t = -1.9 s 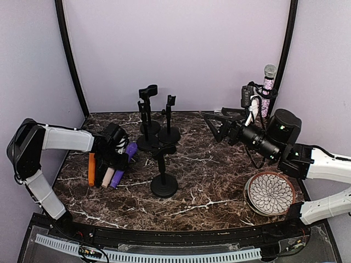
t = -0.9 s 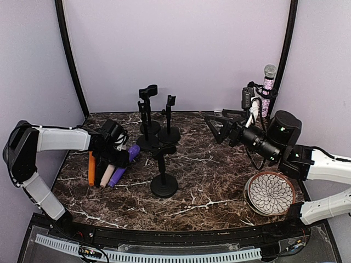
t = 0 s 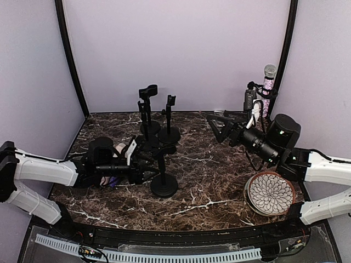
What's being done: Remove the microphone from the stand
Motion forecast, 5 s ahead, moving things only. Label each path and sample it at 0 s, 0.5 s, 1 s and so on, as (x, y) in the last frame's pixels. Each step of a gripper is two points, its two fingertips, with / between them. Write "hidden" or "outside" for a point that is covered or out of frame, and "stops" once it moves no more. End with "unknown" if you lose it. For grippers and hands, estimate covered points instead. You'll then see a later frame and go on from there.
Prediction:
black round-base microphone stand: (163, 172) (166, 163) (169, 153) (172, 144) (174, 137) (176, 130) (176, 130) (172, 129) stops
robot's left gripper: (153, 162)/(159, 171) (163, 159)/(165, 163) (167, 146)/(171, 150) (171, 130)/(175, 133) (175, 123)/(178, 126) (176, 119)/(179, 122) (175, 119)/(178, 122) (170, 119)/(173, 122) (158, 117)/(168, 125) (139, 104)/(151, 110) (105, 107)/(117, 107)
robot's right gripper: (208, 117)/(224, 113) (211, 114)/(227, 111) (210, 114)/(226, 111) (214, 113)/(231, 110) (216, 113)/(233, 110) (216, 113)/(233, 111) (217, 113)/(235, 111) (221, 110)/(238, 110) (234, 110)/(253, 114) (250, 127)/(266, 134) (250, 120)/(265, 126)

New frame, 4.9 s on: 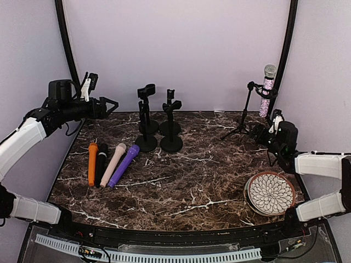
glittery microphone with silver head: (268, 90) (268, 90) (268, 90) (268, 90) (267, 90) (266, 88) (263, 81) (238, 92) (210, 108) (201, 118) (206, 124)
black tripod stand with ring mount: (249, 112) (249, 112) (249, 112) (249, 112) (248, 112) (246, 112) (237, 111) (214, 130) (191, 149) (182, 158) (185, 160)
robot's left gripper: (106, 104)/(118, 105) (101, 121)/(114, 125) (96, 118)/(110, 123) (96, 118)/(110, 122) (96, 117)/(110, 122) (95, 117)/(110, 122) (95, 119)/(109, 124) (96, 121)/(110, 127) (98, 120)/(112, 127) (106, 122)/(116, 130) (123, 129)/(130, 141)
robot's right gripper: (250, 124)/(265, 130) (259, 94)/(275, 102) (234, 123)/(248, 128) (234, 115)/(248, 119) (238, 112)/(247, 113) (240, 113)/(243, 113) (229, 109)/(233, 108) (197, 133)/(201, 132) (176, 159)/(179, 156) (165, 165)/(173, 157) (167, 173)/(180, 159)

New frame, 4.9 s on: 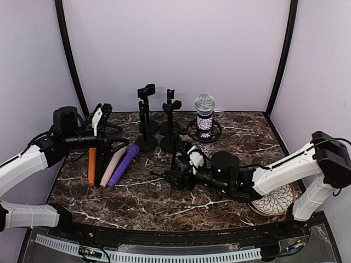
glittery microphone with silver head: (205, 124) (220, 129) (199, 122) (197, 121) (197, 119) (198, 119) (196, 115) (193, 113) stops
black tripod stand with ring mount: (184, 160) (191, 162) (181, 158) (180, 157) (179, 157) (180, 156) (180, 154) stops
robot's left gripper: (122, 129)/(128, 141) (143, 133)/(147, 146) (161, 131)/(163, 145) (167, 138)/(168, 151) (172, 142)/(173, 148) (174, 144)/(175, 146) (174, 140)/(176, 142) stops
robot's right gripper: (165, 172)/(179, 158) (173, 175)/(187, 162) (161, 177)/(175, 163) (166, 180)/(180, 167) (181, 174)/(193, 168) (189, 164)/(201, 162) (184, 163)/(194, 165) (181, 162)/(188, 165) (177, 164)/(182, 166) (178, 163)/(180, 164) (177, 163)/(179, 163)

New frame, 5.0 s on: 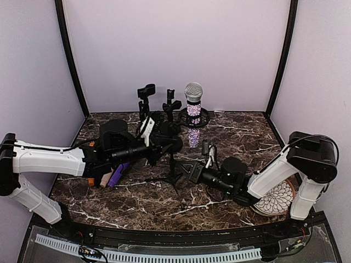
robot's right gripper: (177, 163)/(179, 163) (176, 165)/(179, 164) (174, 166)/(177, 163) (175, 163)/(189, 155) (182, 166)/(194, 164) (180, 164)/(187, 165) (176, 163)/(180, 164) (176, 164)/(178, 164) (174, 164)/(177, 163) stops

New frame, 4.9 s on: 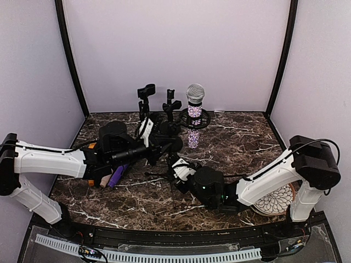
robot's right gripper: (173, 164)/(177, 161) (181, 163)/(197, 156) (182, 162)/(192, 163) (177, 164)/(183, 166) (177, 163)/(180, 164) (178, 163)/(180, 164) (174, 164)/(178, 162) (173, 166)/(177, 162) (173, 168)/(183, 159) (184, 162)/(198, 157) (179, 166)/(187, 167)

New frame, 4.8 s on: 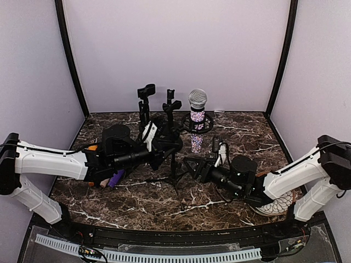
glittery microphone with silver head: (197, 119) (197, 119) (197, 119) (197, 119) (197, 119) (198, 119) (198, 120) (198, 120) (199, 121) (193, 142) (191, 144)
black tripod stand with ring mount: (180, 156) (180, 156) (180, 156) (179, 156) (180, 156) (180, 156) (181, 156) (181, 157) (181, 157) (179, 168) (178, 168)
robot's left gripper: (176, 145)/(178, 147) (177, 145)/(178, 147) (177, 145)/(178, 147) (176, 145)/(178, 147) (177, 145)/(178, 147) (176, 145)/(178, 147) (177, 146)/(179, 148) (177, 147)/(179, 149) (177, 147)/(179, 149) (173, 158)/(178, 164) (161, 151)/(172, 162)
robot's right gripper: (184, 160)/(194, 159) (178, 163)/(183, 164) (178, 164)/(181, 165) (179, 164)/(181, 164) (177, 164)/(181, 163) (178, 163)/(181, 163) (178, 165)/(181, 163) (177, 166)/(181, 163) (176, 167)/(188, 158) (193, 160)/(206, 152) (197, 157)/(211, 150)

